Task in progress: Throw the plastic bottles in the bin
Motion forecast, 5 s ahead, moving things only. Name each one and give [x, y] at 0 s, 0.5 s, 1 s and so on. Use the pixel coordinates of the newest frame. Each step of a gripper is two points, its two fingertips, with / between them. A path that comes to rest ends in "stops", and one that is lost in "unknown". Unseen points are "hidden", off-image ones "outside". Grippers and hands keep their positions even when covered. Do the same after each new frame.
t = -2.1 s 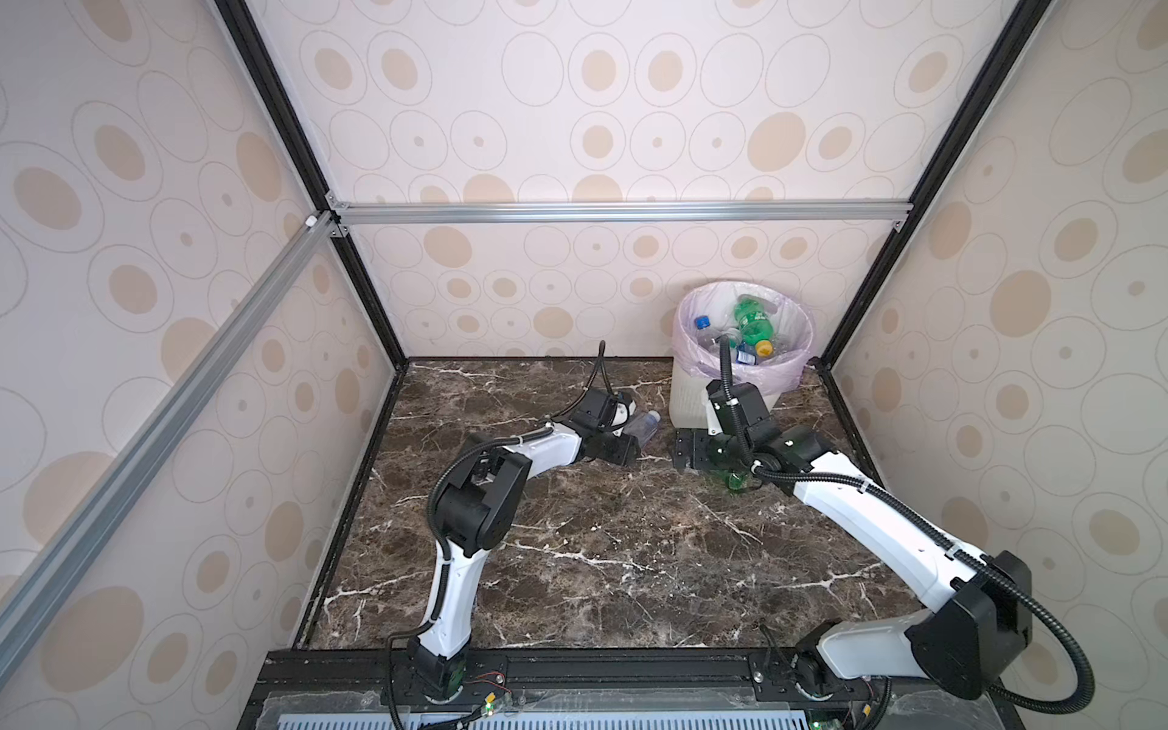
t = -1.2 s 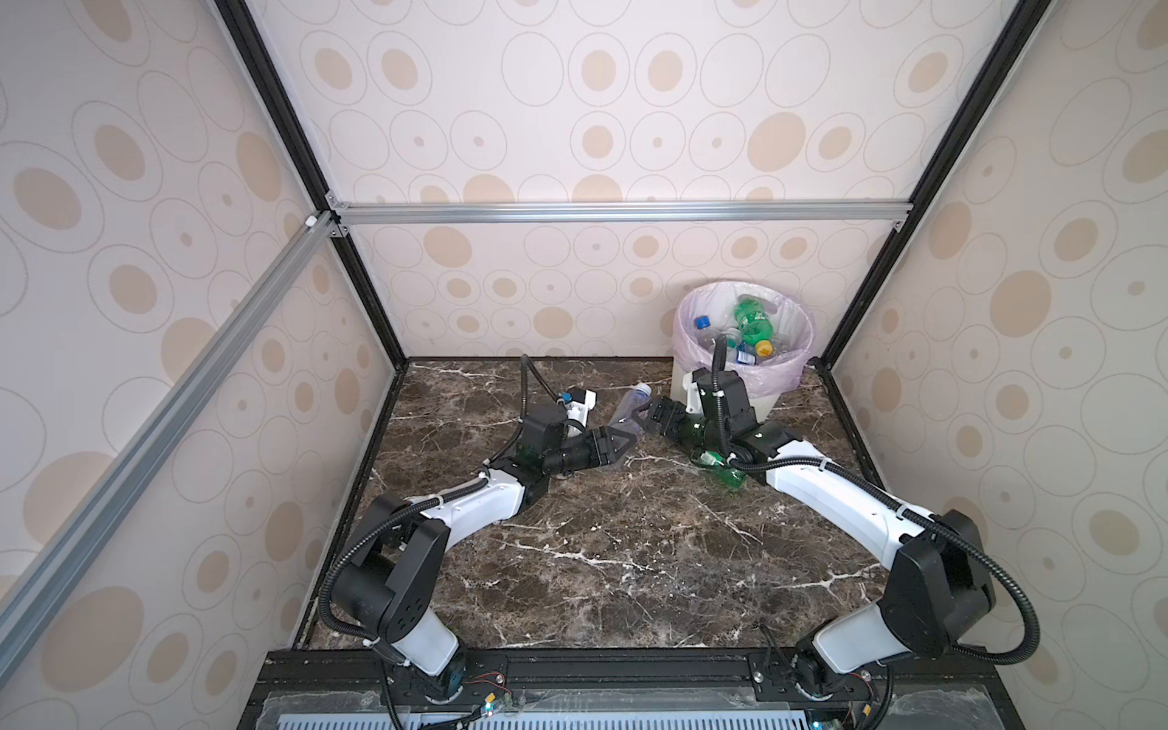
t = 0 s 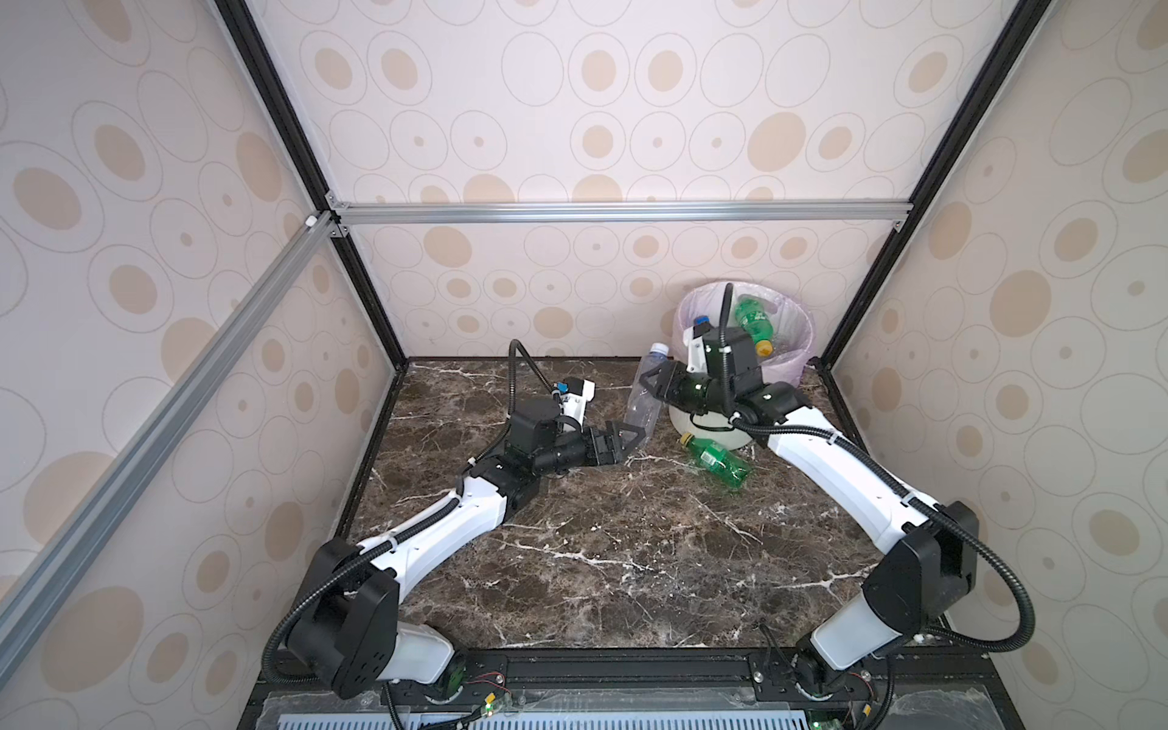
clear plastic bottle: [644, 398] [714, 323] [734, 321] [706, 314] stops
green bottle with yellow cap: [717, 460] [717, 460] [717, 460] [717, 460] [717, 460] [717, 460] [717, 460] [717, 459] [702, 458] [687, 461] [682, 458]
left gripper: [646, 436]/[630, 425] [656, 412]/[641, 398] [672, 412]/[659, 400] [664, 433]/[657, 416] [668, 442]/[661, 427] [673, 458]/[664, 442] [674, 462]/[663, 448] [675, 465]/[662, 453] [658, 459]/[645, 446] [643, 453]/[629, 442] [638, 453]/[624, 442]
right gripper: [639, 381]/[653, 369] [709, 303]/[725, 290] [739, 287]/[752, 270] [754, 279]/[766, 261] [752, 332]/[761, 316] [743, 436]/[752, 420] [722, 453]/[734, 437] [704, 467]/[717, 450] [688, 468]/[704, 452] [672, 467]/[694, 454] [668, 461]/[692, 451]

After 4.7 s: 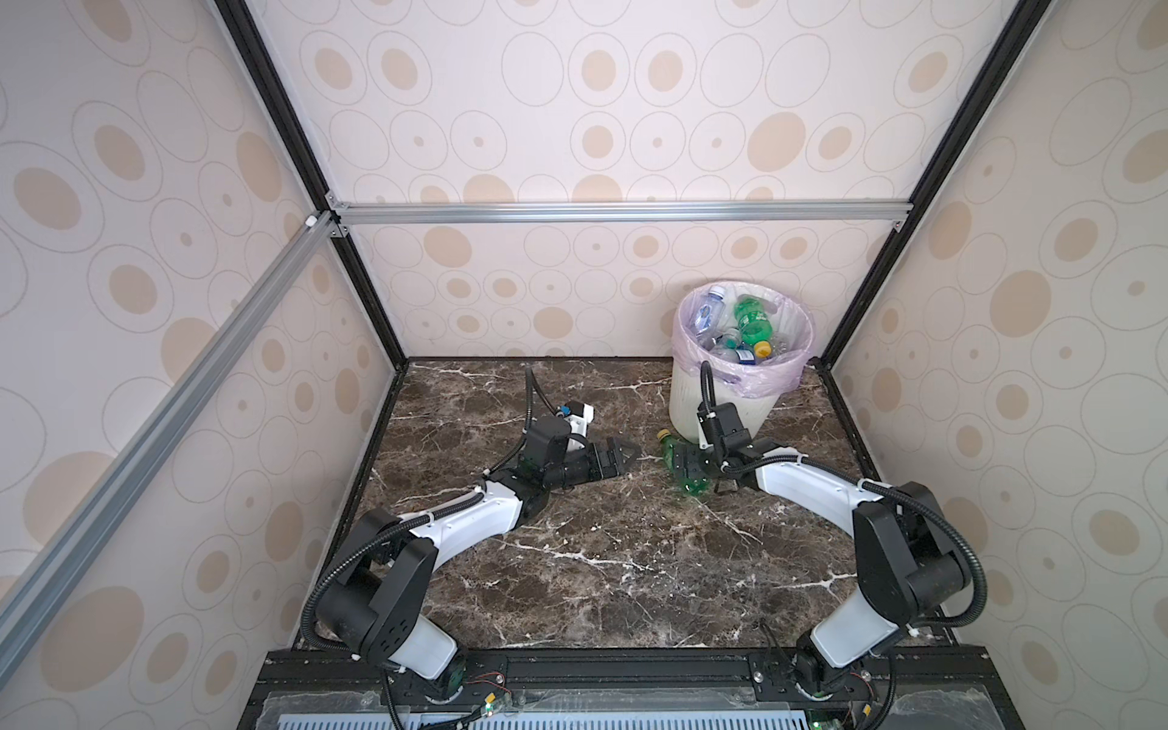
green bottle with yellow cap: [683, 464] [682, 454] [681, 444] [687, 404] [722, 315] [762, 258] [721, 334] stops
left gripper: [641, 453]/[626, 442] [637, 453]/[622, 442] [634, 453]/[619, 442] [639, 435]/[624, 423] [664, 402]/[648, 391] [688, 393]/[674, 385] [681, 411]/[670, 401] [645, 407]/[634, 395] [587, 414]/[572, 402] [517, 436]/[492, 429] [493, 458]/[446, 455]
right gripper: [668, 465]/[692, 454] [668, 458]/[692, 449] [668, 451]/[692, 443] [673, 419]/[698, 411] [703, 343]/[729, 336] [741, 286]/[764, 279] [717, 316]/[728, 299] [731, 355]/[741, 338] [739, 405]/[750, 390] [738, 454]/[759, 443] [735, 464]/[780, 460]

